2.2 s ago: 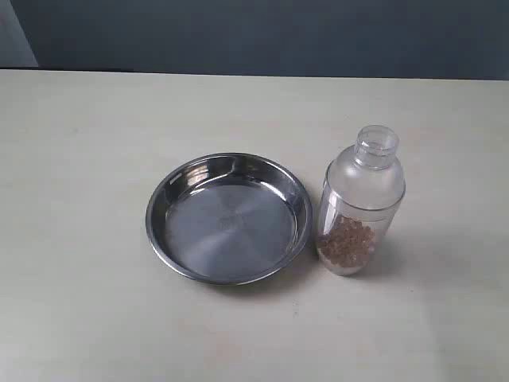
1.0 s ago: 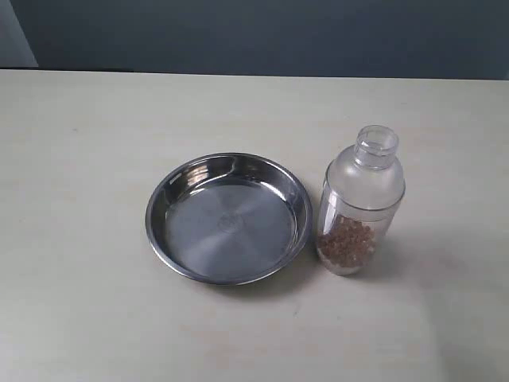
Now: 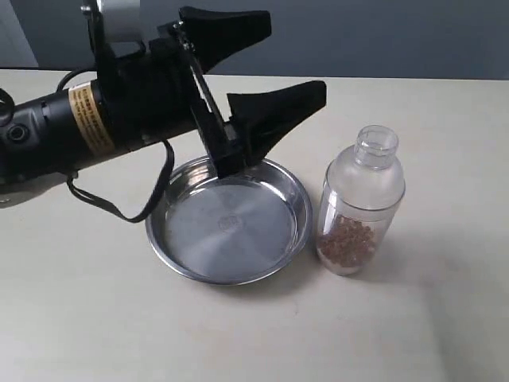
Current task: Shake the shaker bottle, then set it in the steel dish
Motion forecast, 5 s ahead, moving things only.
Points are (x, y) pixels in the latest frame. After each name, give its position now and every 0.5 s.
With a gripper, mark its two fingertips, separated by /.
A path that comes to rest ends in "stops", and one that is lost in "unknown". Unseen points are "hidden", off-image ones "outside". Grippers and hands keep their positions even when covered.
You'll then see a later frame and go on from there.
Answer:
clear plastic shaker bottle: (360, 201) (360, 201) (361, 201) (362, 200) (363, 198) (363, 195) (362, 190) (362, 187) (366, 179) (305, 120) (213, 67)
robot's left gripper: (277, 20)/(327, 89) (339, 89)/(379, 143) (362, 120)/(401, 168) (365, 148)/(401, 193) (373, 175)/(407, 221) (369, 181)/(406, 225) (362, 191)/(401, 234) (361, 198)/(396, 235) (365, 201)/(398, 239) (349, 100)/(393, 146) (250, 150)/(294, 190)

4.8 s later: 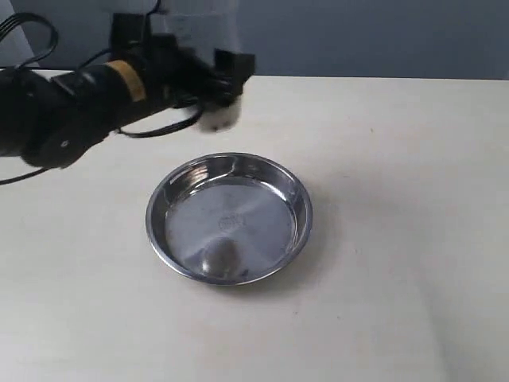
clear plastic shaker bottle: (208, 52) (219, 90) (229, 127) (231, 144) (231, 126) (230, 99) (229, 73) (226, 128) (233, 92) (227, 111) (224, 111)
robot's left gripper: (209, 59)/(263, 66) (207, 127)/(260, 151) (207, 139)/(259, 167) (190, 148)/(243, 168) (231, 70)/(291, 101) (220, 110)/(277, 136) (220, 124)/(275, 150) (226, 99)/(282, 127) (221, 152)/(272, 181) (222, 54)/(284, 83) (217, 120)/(271, 150)

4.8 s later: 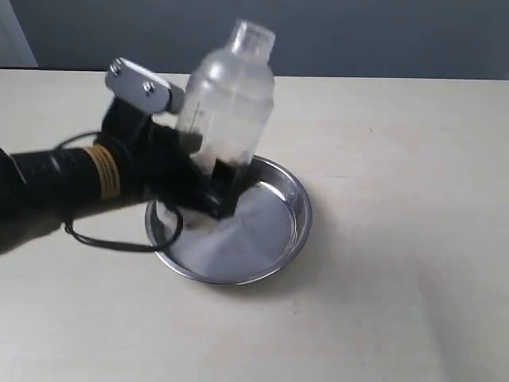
clear plastic shaker bottle: (223, 125) (225, 90) (227, 54) (224, 108) (221, 162) (215, 164) (208, 131) (189, 132) (191, 129) (193, 128) (194, 127)
robot's left gripper: (211, 130)/(264, 161) (221, 76)/(279, 104) (221, 46)/(283, 76) (220, 52)/(281, 79) (207, 113)/(261, 140) (179, 152)/(232, 177) (203, 149)/(254, 178) (187, 156)/(240, 178) (182, 150)/(235, 167) (184, 140)/(238, 157) (191, 148)/(244, 168)

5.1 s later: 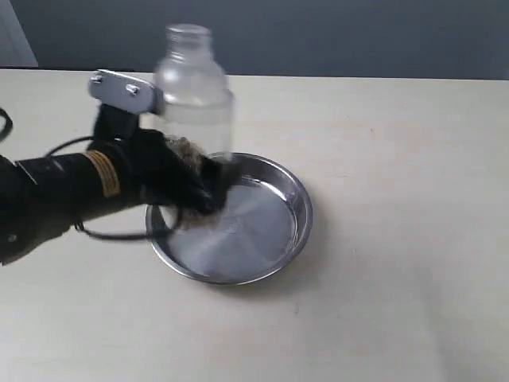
clear plastic shaker bottle: (195, 127) (183, 124) (220, 20) (232, 106) (229, 99) (226, 92) (222, 83) (219, 74) (205, 96) (249, 140) (204, 128)
robot's left gripper: (193, 149)/(245, 171) (183, 145)/(237, 161) outside/(282, 21) (226, 108)/(279, 137) (224, 60)/(283, 84) (222, 7)/(287, 35) (226, 9)/(290, 35) (223, 20)/(286, 46) (192, 111)/(247, 128) (240, 153)/(287, 197) (205, 149)/(257, 170)

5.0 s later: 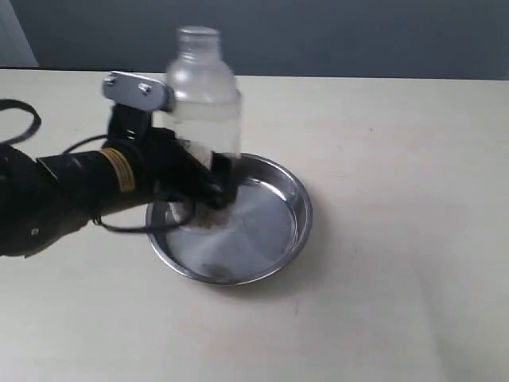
clear plastic shaker bottle: (204, 128) (204, 114) (247, 144) (243, 108) (234, 95) (234, 120) (235, 134) (236, 139) (240, 149) (243, 153) (244, 157)
robot's left gripper: (205, 149)/(257, 170) (206, 137)/(259, 147) (232, 149)/(278, 187) (215, 138)/(266, 164) (246, 77)/(300, 117) (239, 91)/(292, 118) (230, 127)/(278, 156) (231, 151)/(275, 176) (237, 155)/(281, 176) (236, 158)/(279, 179) (239, 161)/(282, 184)

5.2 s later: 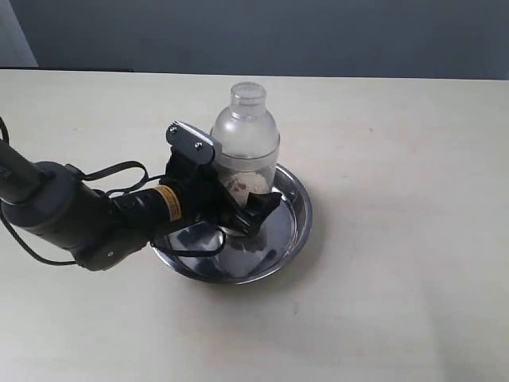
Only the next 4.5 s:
robot's left gripper: (233, 165)/(281, 195) (230, 149)/(276, 180) (231, 109)/(281, 145) (151, 11)/(160, 16) outside outside outside outside outside outside

